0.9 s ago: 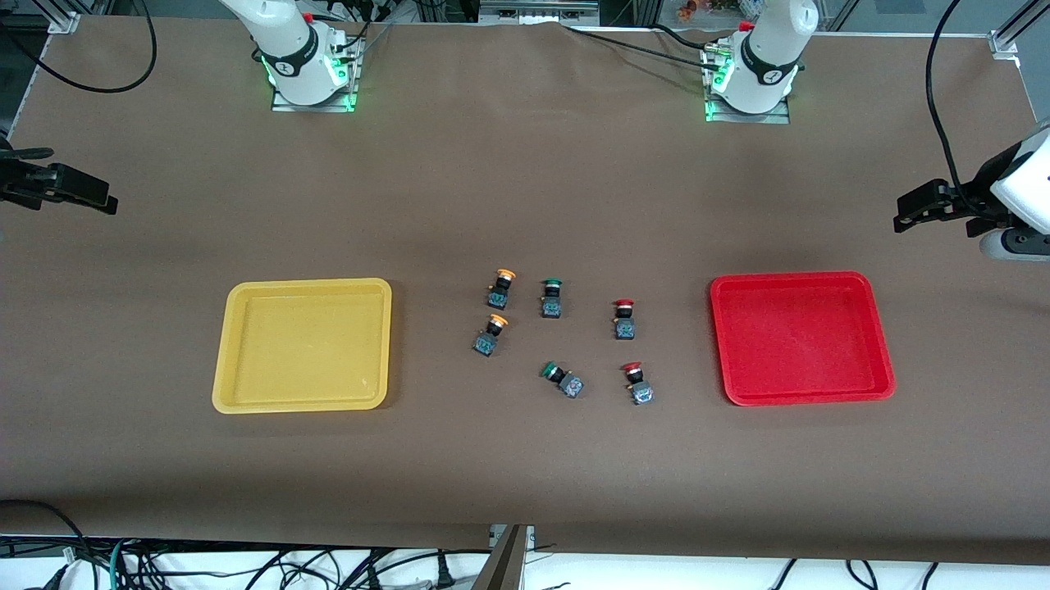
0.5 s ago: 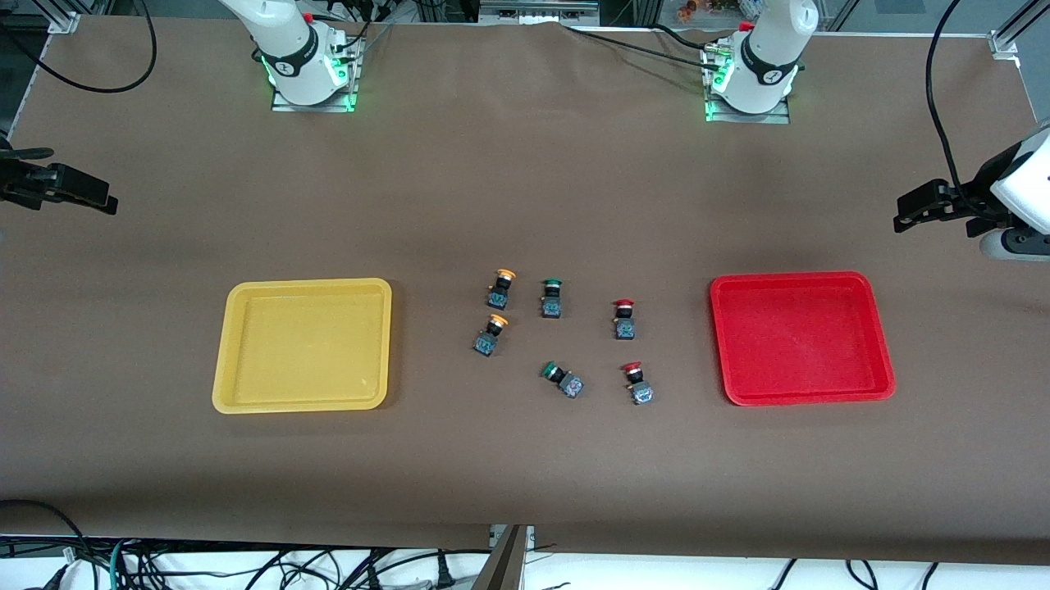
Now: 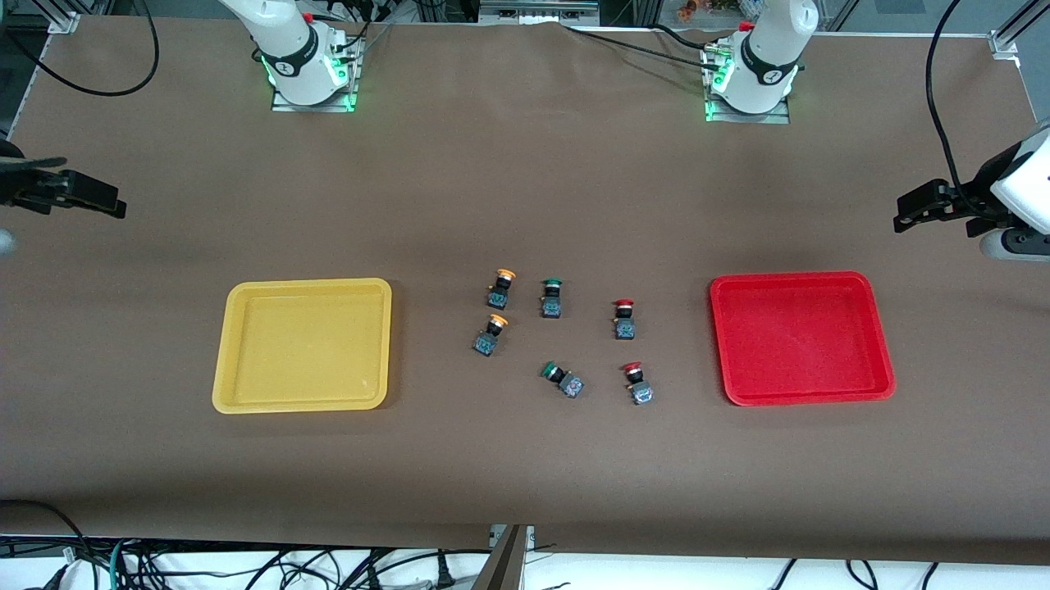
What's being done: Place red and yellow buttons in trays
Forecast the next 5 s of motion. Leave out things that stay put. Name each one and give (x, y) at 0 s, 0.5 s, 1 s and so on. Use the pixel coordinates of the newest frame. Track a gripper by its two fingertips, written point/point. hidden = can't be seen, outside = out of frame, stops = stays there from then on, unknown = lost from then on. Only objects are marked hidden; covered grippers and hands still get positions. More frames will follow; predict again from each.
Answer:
yellow push button: (500, 288) (500, 288) (500, 288) (500, 288) (500, 288) (500, 288) hidden hidden (321, 317) (283, 334) (281, 343)
red push button: (623, 320) (623, 320) (623, 320) (623, 320) (623, 320) (623, 320) hidden hidden hidden (802, 320) (776, 321)
robot's left gripper: (897, 226)/(965, 229) (897, 226)/(965, 229) (898, 226)/(965, 230) (898, 225)/(965, 229) (795, 265)/(851, 270) (639, 319)/(686, 320) (595, 319)/(638, 323) (609, 322)/(628, 324) (738, 322)/(760, 325) (786, 317)/(805, 324) (776, 315)/(820, 330)
robot's right gripper: (54, 209)/(122, 213) (106, 234)/(170, 234) (214, 281)/(271, 285) (341, 298)/(390, 309) (445, 284)/(487, 302) (470, 282)/(509, 300) (485, 288)/(513, 301) (437, 293)/(457, 300) (292, 323)/(313, 330) (273, 339)/(292, 345) (263, 339)/(306, 353)

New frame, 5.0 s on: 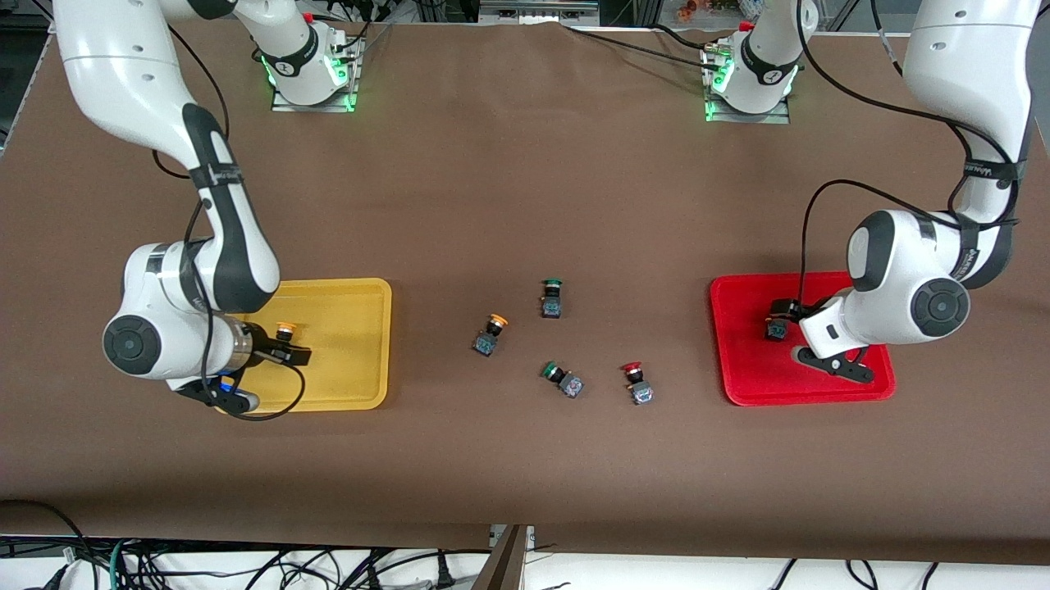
yellow push button: (491, 334) (491, 334) (491, 334) (487, 337) (398, 336) (324, 327) (334, 330) stops
red push button: (637, 383) (637, 383) (637, 383) (637, 383) hidden hidden hidden hidden (791, 365) stops
robot's left gripper: (776, 315)/(820, 330) (779, 321)/(826, 334) (758, 331)/(807, 341) (656, 359)/(703, 358) (613, 372)/(656, 368) (622, 384)/(653, 381) (666, 395)/(687, 394) (778, 364)/(801, 370) (775, 357)/(811, 370) (851, 256)/(913, 273) (883, 202)/(952, 220)
robot's right gripper: (263, 339)/(306, 353) (383, 334)/(420, 357) (459, 335)/(494, 358) (476, 343)/(497, 354) (387, 351)/(405, 357) (309, 340)/(328, 342) (315, 340)/(339, 342) (245, 328)/(294, 331) (131, 272)/(193, 271) (64, 191)/(133, 190) (67, 172)/(137, 169)

